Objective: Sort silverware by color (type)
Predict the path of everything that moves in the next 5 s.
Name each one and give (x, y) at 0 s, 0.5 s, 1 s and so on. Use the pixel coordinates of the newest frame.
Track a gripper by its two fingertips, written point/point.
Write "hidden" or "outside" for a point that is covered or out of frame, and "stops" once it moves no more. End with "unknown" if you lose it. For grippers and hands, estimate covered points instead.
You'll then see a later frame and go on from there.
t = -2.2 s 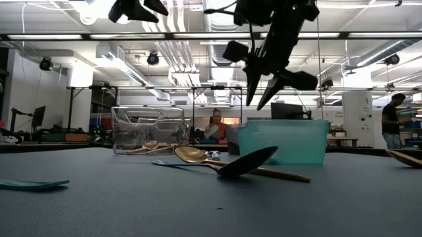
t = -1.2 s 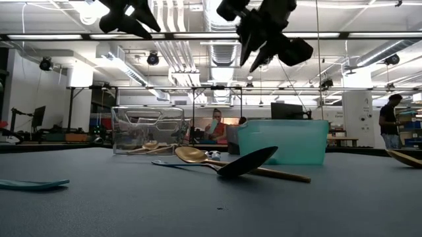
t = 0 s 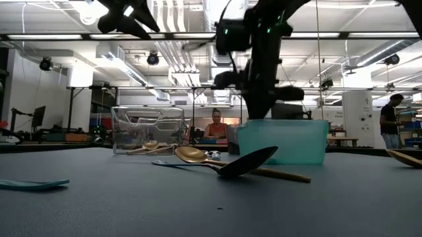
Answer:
blue metal spoon: (30, 185) (30, 185) (30, 185) (30, 185) (30, 185) (30, 185) (36, 158) (47, 114) (72, 70) (116, 26) hidden
robot's left gripper: (151, 39)/(158, 31) (101, 60)/(103, 48) (24, 54)/outside outside outside outside outside outside (28, 71)/(27, 71) (117, 32)/(117, 32) outside
robot's right gripper: (254, 128)/(254, 128) (250, 86)/(250, 86) (251, 86)/(251, 86) (241, 71)/(241, 71) (236, 60)/(236, 60) (236, 59)/(236, 60) (236, 60)/(236, 60) (233, 59)/(233, 59) (220, 32)/(220, 32) outside outside

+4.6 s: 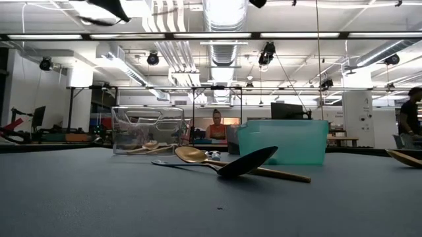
blue metal spoon: (125, 18) hidden hidden hidden hidden hidden (193, 4) (206, 17) (242, 53) (250, 74) (253, 92)
robot's left gripper: (128, 22)/(128, 22) outside outside outside outside outside outside outside outside outside outside
robot's right gripper: outside outside outside outside outside outside outside outside (239, 36)/(239, 36) (251, 55)/(251, 55) (262, 74)/(262, 75)

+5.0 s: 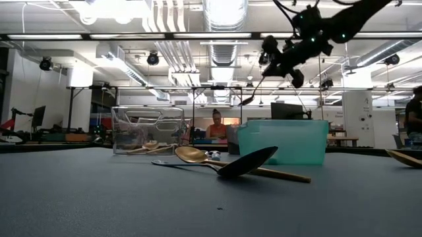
blue metal spoon: (253, 92) (255, 103) (256, 109) (256, 113) (255, 116) (253, 121) (251, 125) (251, 126) (253, 128) stops
robot's right gripper: (262, 74)/(262, 75) (265, 84)/(265, 84) (262, 91)/(262, 91) (263, 94)/(263, 94) (261, 97)/(261, 97) (259, 104)/(259, 104) (256, 109)/(256, 109) (257, 110)/(257, 110) (258, 111)/(259, 112) (257, 112)/(260, 114) (256, 112)/(262, 116)

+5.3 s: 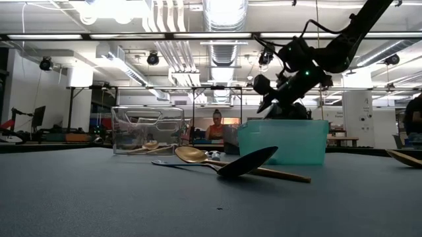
robot's left gripper: outside outside outside outside outside outside outside outside outside (219, 5)/outside (231, 8)/outside
robot's right gripper: (257, 113)/(263, 117) (257, 116)/(266, 122) (261, 118)/(271, 124) (263, 123)/(273, 129) (264, 126)/(275, 132) (262, 113)/(272, 120) (249, 71)/(256, 84) (253, 11)/(258, 33) (335, 43)/(349, 68) (380, 58)/(384, 79) (379, 58)/(381, 79)

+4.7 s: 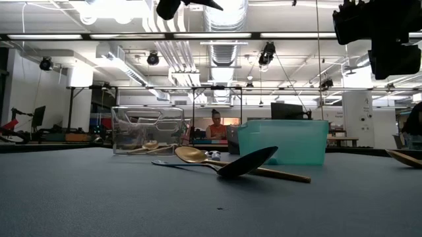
robot's left gripper: (223, 6)/outside (240, 9)/outside (243, 7)/outside (222, 11)/(229, 2) (213, 37)/(215, 32) (201, 70)/(202, 68) (184, 32)/(185, 30) outside outside outside outside
robot's right gripper: (379, 57)/(382, 77) (380, 58)/(381, 79) (374, 56)/(375, 77) (364, 67)/(369, 86) (362, 69)/(371, 88) outside outside outside outside outside outside

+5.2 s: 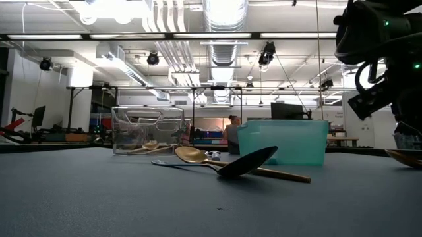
gold metal spoon: (407, 159) (400, 142) (348, 88) (295, 35) (243, 12) (213, 13) (205, 13) (204, 12) (204, 10) (201, 8) (191, 9)
robot's left gripper: outside outside outside outside outside outside outside (201, 12)/(212, 2) (205, 10)/(209, 6) outside (193, 14)/(194, 14)
robot's right gripper: outside outside (353, 82)/(353, 82) outside outside outside outside outside outside outside outside

